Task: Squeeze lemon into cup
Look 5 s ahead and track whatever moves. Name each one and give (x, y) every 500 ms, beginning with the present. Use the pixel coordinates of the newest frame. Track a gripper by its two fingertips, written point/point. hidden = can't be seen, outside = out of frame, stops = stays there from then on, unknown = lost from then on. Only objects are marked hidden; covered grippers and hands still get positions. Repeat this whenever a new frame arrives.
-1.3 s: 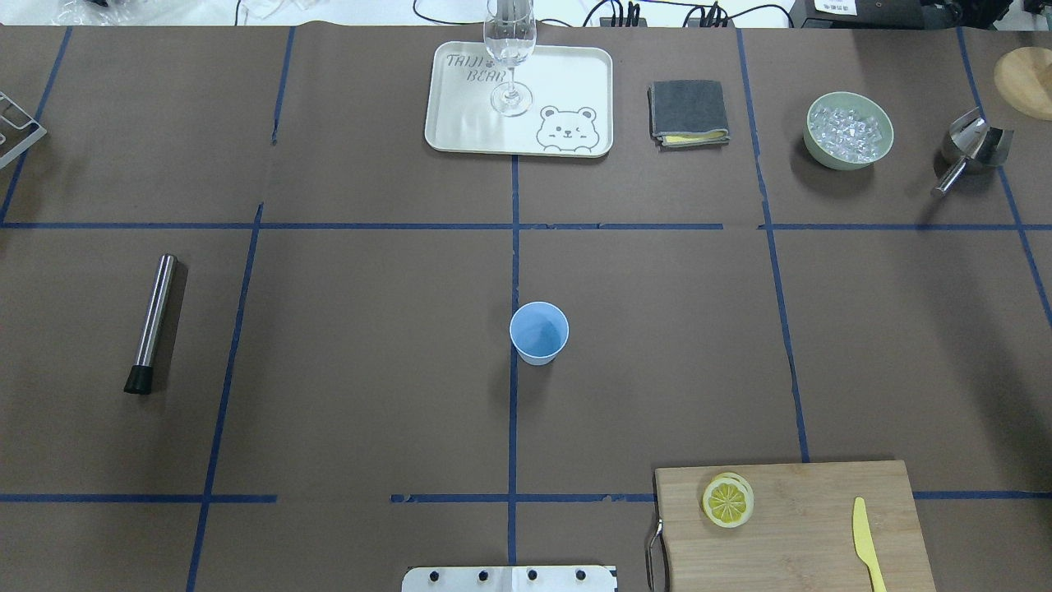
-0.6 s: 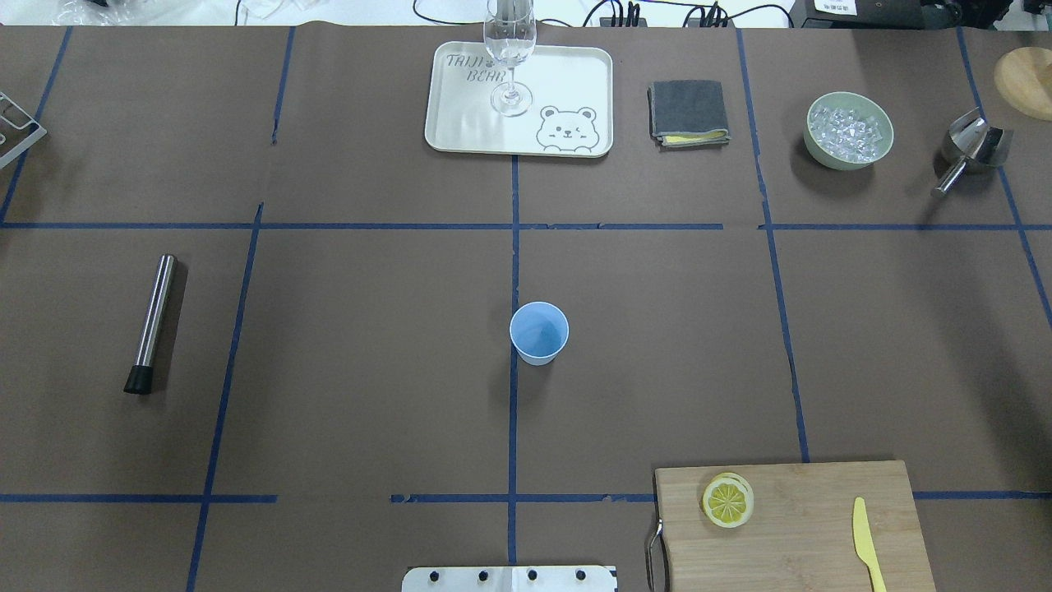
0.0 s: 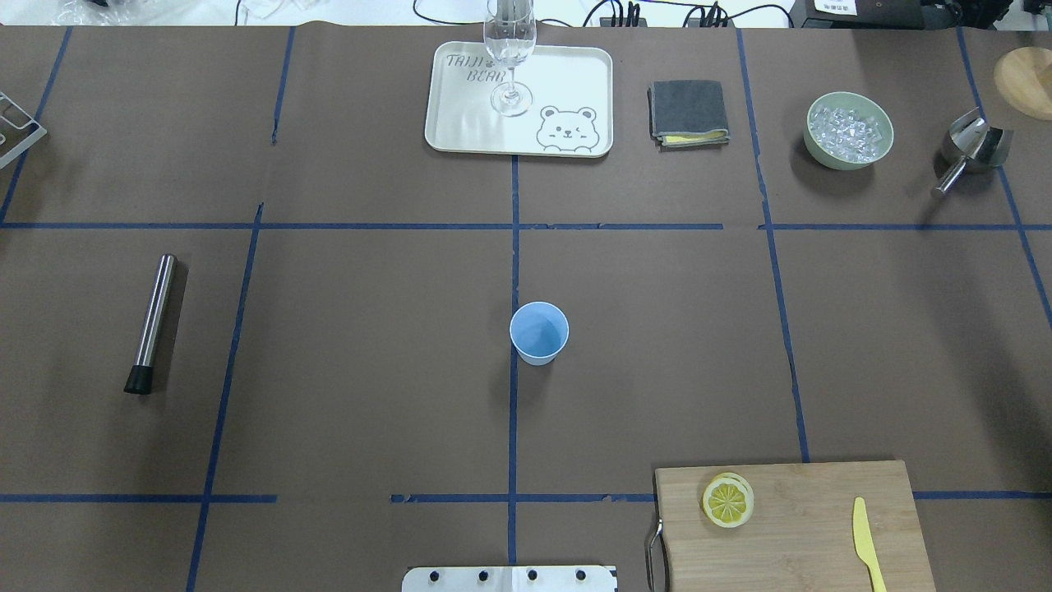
robot's left gripper: outside outside outside/(2, 255) stops
robot's right gripper: outside outside (956, 284)/(1018, 279) (790, 363)/(853, 363) (716, 472)/(781, 467) (699, 500)/(765, 495) (695, 503)/(760, 498) (697, 503)/(761, 498) (700, 503)/(762, 498) (707, 500)/(752, 497) (720, 498)/(764, 495)

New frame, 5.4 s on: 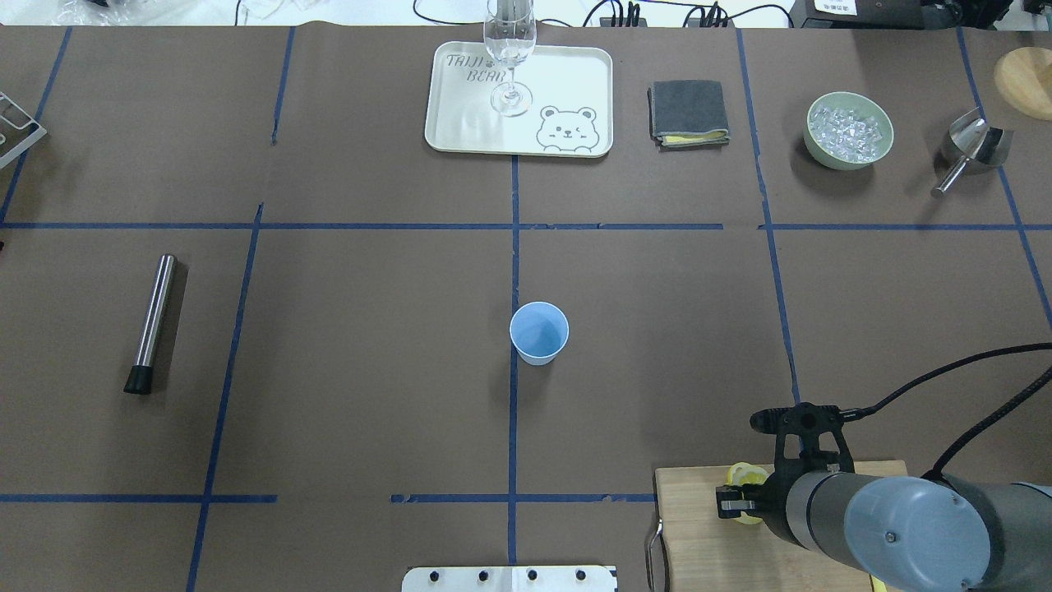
lemon slice: (748, 487) (744, 468) (741, 457) (729, 443) (662, 402) (605, 367) hidden hidden hidden (536, 332) (537, 334)
robot's left gripper: outside/(4, 254) outside/(2, 256) outside/(1, 257) outside outside outside outside outside outside outside outside/(8, 272)
robot's right gripper: (727, 494)/(766, 491) (725, 473)/(752, 472) (726, 467)/(750, 467) (718, 453)/(742, 453) (653, 418)/(678, 419) (581, 352)/(605, 355) (531, 310)/(554, 313) (527, 309)/(552, 313) (520, 319)/(561, 324) (515, 322)/(564, 329) (530, 320)/(593, 329)

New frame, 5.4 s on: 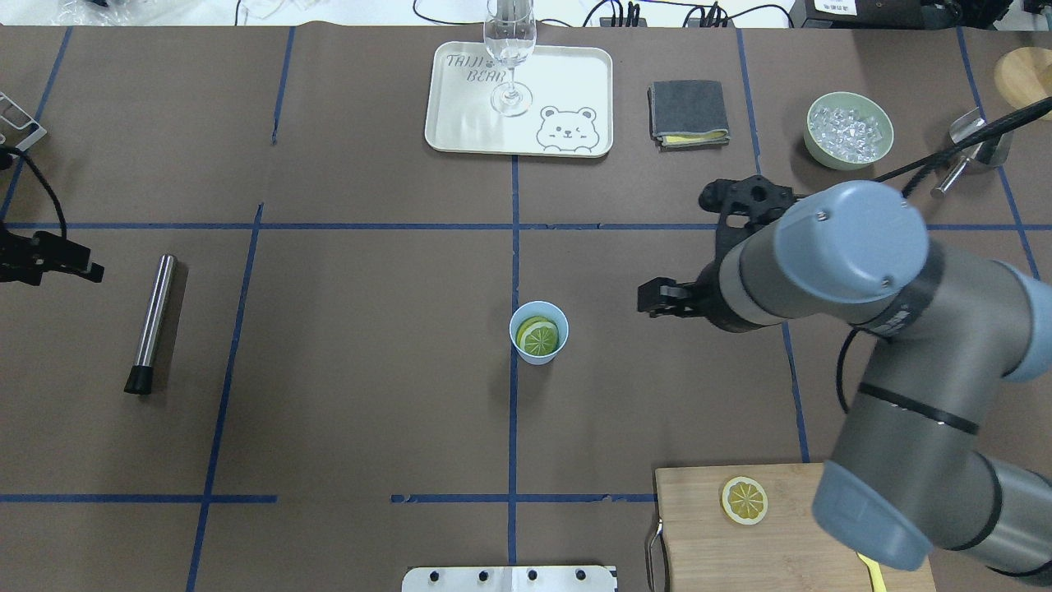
steel muddler with black tip: (151, 324) (151, 324) (151, 324) (151, 324) (151, 324) (157, 318) (170, 304) (207, 281) (307, 243) (401, 208) (459, 181)
robot's left gripper: (42, 280)/(98, 278) (115, 289)/(170, 289) (131, 294)/(179, 296) (143, 296)/(187, 298) (151, 298)/(184, 300) (161, 298)/(178, 299) (173, 289)/(190, 291) (200, 246)/(218, 248) (308, 212)/(328, 218) (399, 153)/(422, 160) (453, 130)/(477, 136)
robot's right gripper: (637, 311)/(708, 319) (749, 300)/(822, 300) (760, 300)/(833, 299) (759, 300)/(832, 300) (759, 300)/(832, 300) (758, 300)/(832, 300) (757, 298)/(831, 298) (761, 295)/(835, 295) (773, 291)/(847, 291) (795, 287)/(870, 288) (828, 281)/(903, 280)

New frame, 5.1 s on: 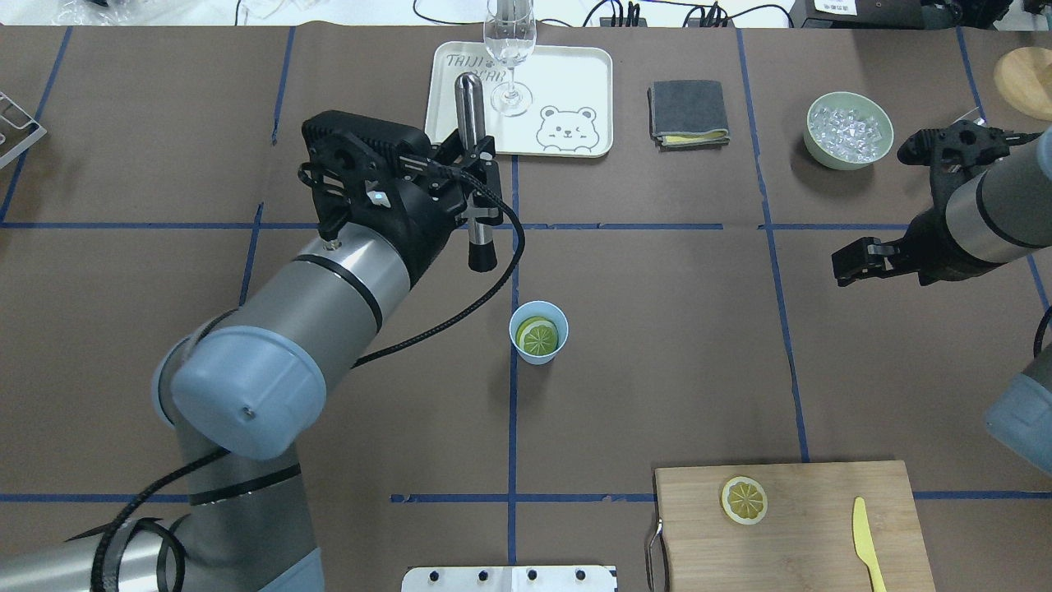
steel muddler with black tip: (475, 173) (511, 220) (536, 240) (538, 253) (540, 266) (545, 264) (552, 256) (534, 231) (463, 193) (341, 189) (246, 202)
robot's left gripper: (465, 140)/(489, 146) (500, 188)/(524, 194) (525, 208)/(548, 214) (532, 230)/(554, 236) (533, 246)/(553, 252) (535, 256)/(555, 262) (546, 248)/(567, 256) (547, 193)/(570, 202) (463, 165)/(484, 173) (341, 156)/(360, 164) (240, 164)/(259, 170)
robot's right gripper: (840, 279)/(916, 278) (859, 278)/(936, 276) (862, 279)/(939, 278) (862, 280)/(939, 278) (861, 281)/(938, 279) (860, 280)/(936, 278) (859, 280)/(935, 278) (860, 279)/(936, 278) (863, 280)/(940, 279) stops

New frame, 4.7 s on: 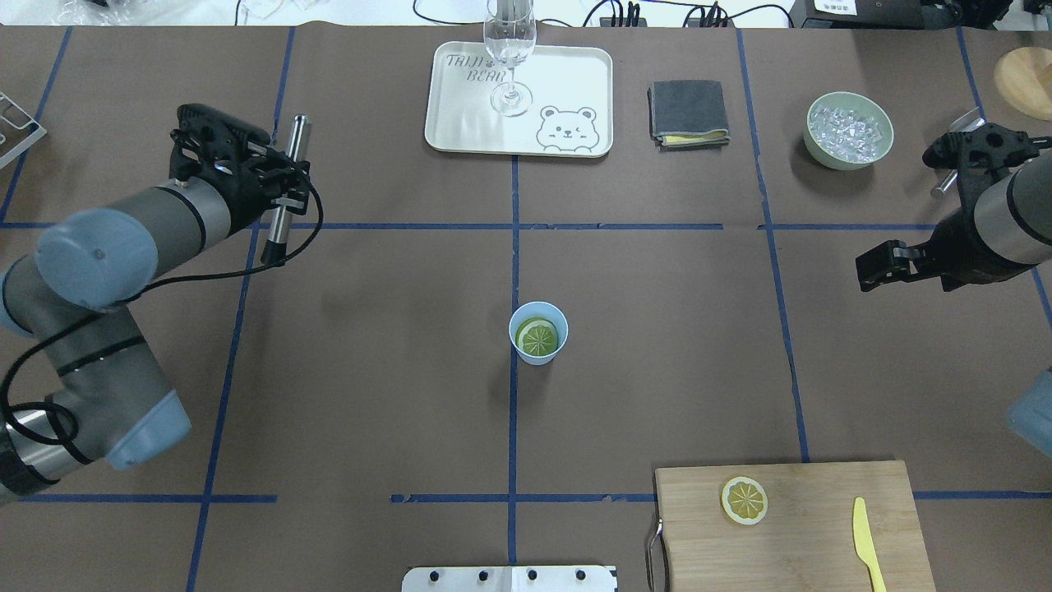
steel muddler with black tip: (288, 191) (214, 211) (171, 262) (154, 284) (161, 282) (166, 290) stops
robot's left gripper: (294, 160)/(313, 168) (216, 180)/(235, 185) (176, 241)/(194, 242) (157, 262)/(175, 261) (162, 256)/(180, 256) (172, 265)/(190, 266) (172, 269)/(189, 270) (171, 270)/(190, 270) (152, 260)/(208, 262) (82, 207)/(143, 219) outside
robot's right gripper: (866, 284)/(943, 283) (867, 284)/(944, 284) (867, 286)/(944, 286) (867, 286)/(943, 286) (866, 286)/(943, 286) (865, 286)/(942, 286) (866, 287)/(943, 287) (866, 287)/(942, 287) (868, 284)/(944, 284) (923, 252)/(999, 248) (1041, 218)/outside

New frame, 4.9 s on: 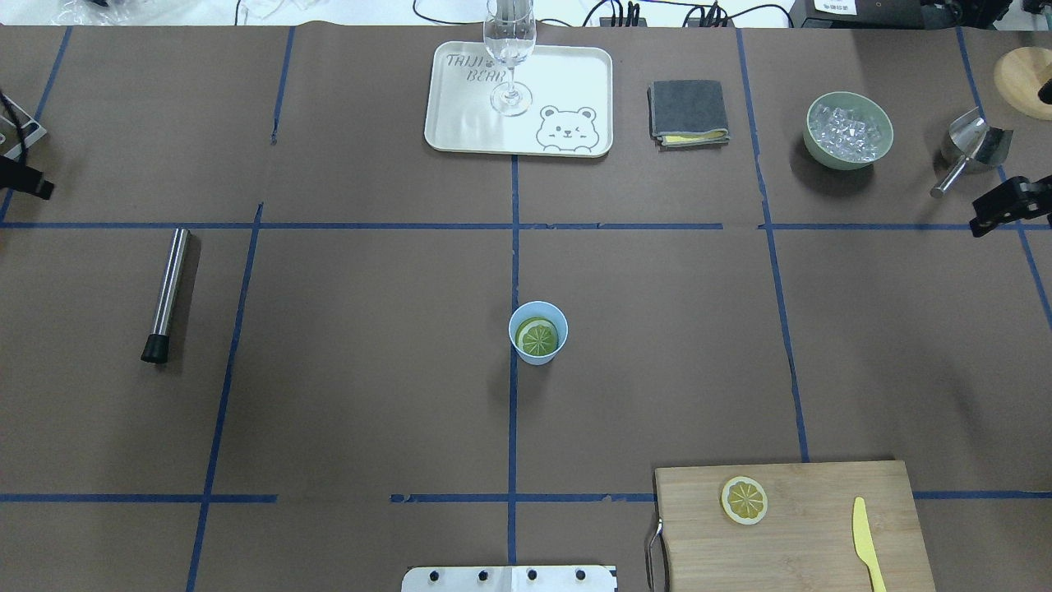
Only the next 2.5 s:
robot's left gripper: outside/(4, 190) outside outside outside outside outside
robot's right gripper: (1002, 225)/outside outside outside stops

